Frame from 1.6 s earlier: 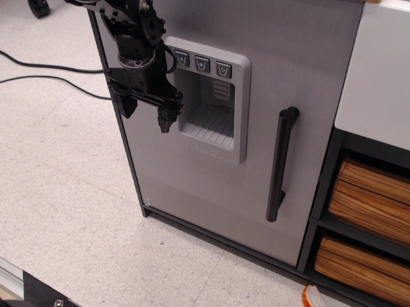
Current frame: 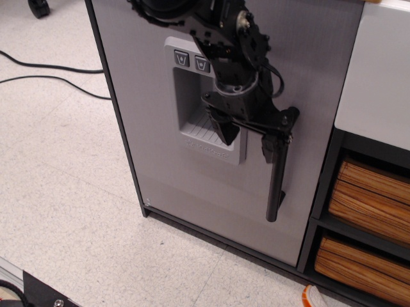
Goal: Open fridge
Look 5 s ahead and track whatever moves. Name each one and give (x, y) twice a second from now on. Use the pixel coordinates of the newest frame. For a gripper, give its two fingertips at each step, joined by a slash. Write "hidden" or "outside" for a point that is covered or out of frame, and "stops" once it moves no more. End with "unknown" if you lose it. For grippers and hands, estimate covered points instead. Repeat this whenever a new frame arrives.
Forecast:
gray toy fridge door with black handle: (225, 118) (225, 118) (225, 118) (221, 121) (213, 125) (205, 130) (193, 135) (180, 138) stops
black robot gripper: (229, 145)/(270, 162) (250, 133)/(280, 145) (270, 121)/(290, 128) (261, 124)/(280, 133) (233, 137)/(256, 152) (204, 150)/(232, 170) (170, 178)/(201, 209) (140, 226)/(174, 271) (185, 265)/(224, 303) (243, 259)/(286, 289) (288, 223)/(333, 260)

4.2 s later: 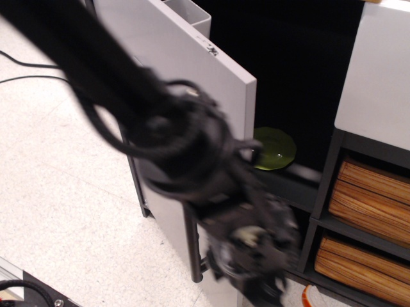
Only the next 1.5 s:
black robot gripper: (217, 280)/(258, 306) (261, 244)/(305, 278) (272, 194)/(320, 230) (233, 174)/(273, 198)

